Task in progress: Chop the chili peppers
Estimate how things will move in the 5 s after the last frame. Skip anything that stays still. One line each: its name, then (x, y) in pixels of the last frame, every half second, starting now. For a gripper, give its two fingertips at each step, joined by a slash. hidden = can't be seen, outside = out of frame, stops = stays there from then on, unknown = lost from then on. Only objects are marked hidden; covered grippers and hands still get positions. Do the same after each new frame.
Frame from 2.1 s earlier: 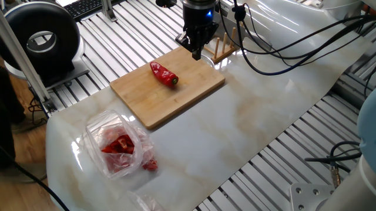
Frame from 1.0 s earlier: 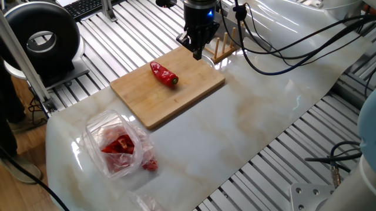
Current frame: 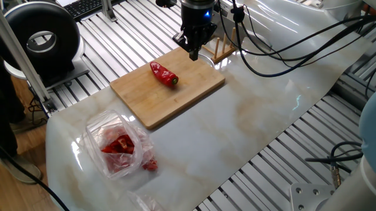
gripper: (194, 59)/(194, 59) (194, 59)/(195, 59) (196, 57)/(197, 57) (206, 50)/(206, 50) (209, 50)/(210, 49) (205, 50)/(205, 50) (201, 54)/(201, 54) (198, 58)/(198, 58) (199, 46)/(199, 46) (211, 31)/(212, 31) (215, 29)/(215, 29)

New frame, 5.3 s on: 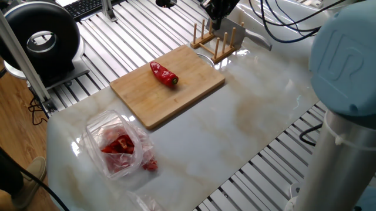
gripper: (214, 29)/(215, 29) (217, 19)/(218, 19) (229, 14)/(232, 13) (230, 11)/(237, 8) (233, 12)/(241, 8) (234, 14)/(241, 10) (234, 16)/(241, 12) (231, 17)/(239, 13) (232, 17)/(240, 13) (232, 17)/(239, 13) (229, 17)/(236, 14)

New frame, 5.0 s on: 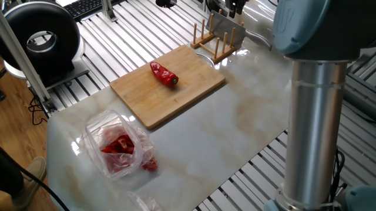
gripper: (229, 17)/(236, 14) (229, 20)/(236, 17) (229, 23)/(236, 19) (230, 25)/(236, 21) (229, 27)/(235, 24) (228, 29)/(234, 25) (229, 30)/(235, 27) stops

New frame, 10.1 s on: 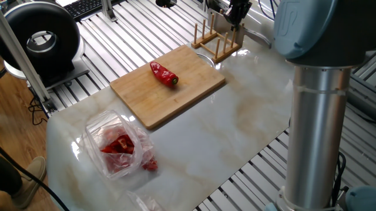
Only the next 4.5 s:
steel cleaver: (236, 31) (241, 24) (245, 14) (247, 8) (239, 12) (234, 19) (234, 22) (236, 22) stops
gripper: (233, 31)/(234, 31) (239, 23)/(239, 23) (244, 11)/(244, 11) (245, 8)/(245, 8) (238, 15)/(238, 15) (235, 21)/(235, 21) (236, 22)/(236, 22) (239, 22)/(239, 22) stops

